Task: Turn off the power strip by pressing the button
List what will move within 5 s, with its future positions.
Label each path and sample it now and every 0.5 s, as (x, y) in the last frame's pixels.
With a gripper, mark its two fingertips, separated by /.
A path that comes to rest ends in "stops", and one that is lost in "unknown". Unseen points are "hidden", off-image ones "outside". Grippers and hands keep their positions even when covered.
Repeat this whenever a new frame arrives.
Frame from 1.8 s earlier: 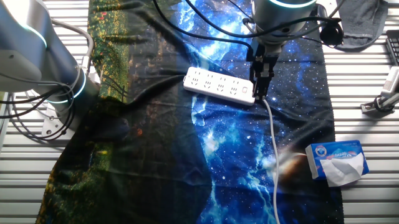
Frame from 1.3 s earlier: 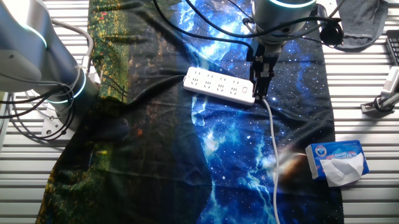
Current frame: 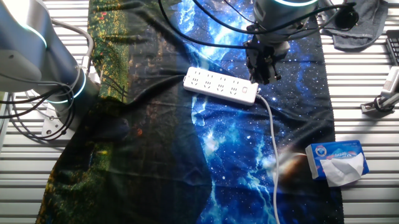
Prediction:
gripper: (252, 78)/(255, 84) (253, 81)/(253, 81) (253, 80)/(253, 80) (255, 80)/(255, 81) (251, 79)/(261, 86) (247, 78)/(270, 93) (253, 84)/(276, 99) (251, 88)/(273, 101) stops

